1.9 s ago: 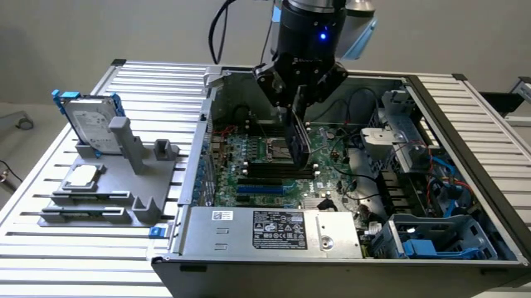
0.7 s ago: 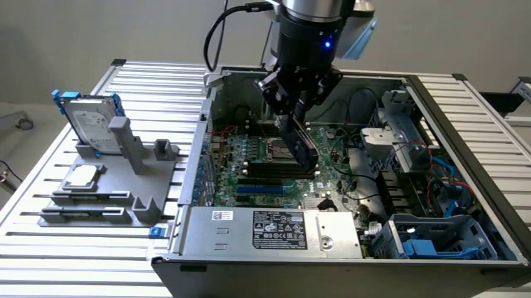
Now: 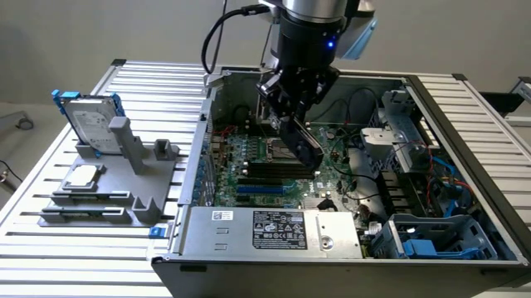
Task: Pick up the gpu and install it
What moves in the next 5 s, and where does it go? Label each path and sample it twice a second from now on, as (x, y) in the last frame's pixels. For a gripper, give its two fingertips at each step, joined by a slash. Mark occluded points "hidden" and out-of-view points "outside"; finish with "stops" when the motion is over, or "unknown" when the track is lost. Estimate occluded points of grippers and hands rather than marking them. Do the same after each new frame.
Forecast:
black graphics card: (293, 130) (294, 131) (295, 132) (295, 133) (295, 133) (296, 134) (297, 135) (297, 136) (296, 138) stops
gripper: (295, 125)/(287, 129) (294, 125)/(287, 129) (294, 125)/(288, 129) (294, 125)/(288, 130) (295, 126)/(290, 131) (296, 127)/(291, 132) (296, 128)/(292, 133) (295, 129)/(293, 135) (295, 131)/(293, 138) (294, 134)/(293, 141) (293, 137)/(293, 143)

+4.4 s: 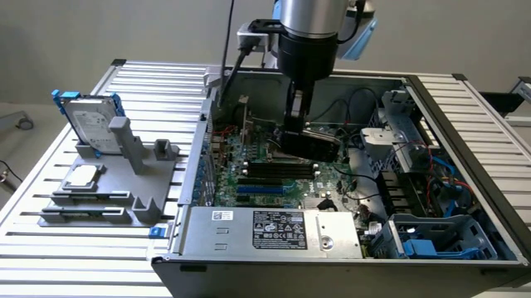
black graphics card: (295, 139) (295, 141) (294, 143) (293, 145) (287, 149) (280, 153) (275, 157) (270, 160) (267, 162) stops
gripper: (294, 134)/(293, 140) (293, 136)/(293, 143) (293, 139)/(293, 145) (293, 140)/(293, 147) (289, 143)/(289, 149) (278, 145)/(278, 152) (274, 151)/(275, 158) (270, 156)/(271, 163) (267, 157)/(267, 164) stops

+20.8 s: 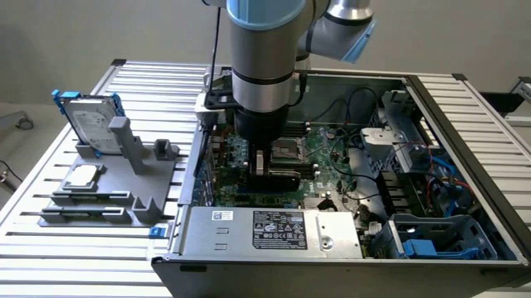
gripper: (258, 174)/(258, 182) (258, 172)/(258, 183) (258, 165)/(258, 184) (257, 159)/(258, 180) (257, 154)/(257, 173) (257, 157)/(257, 167) (257, 162)/(257, 163) (257, 162)/(257, 162) (257, 162)/(257, 162) (257, 162)/(257, 162) (253, 164)/(253, 164)

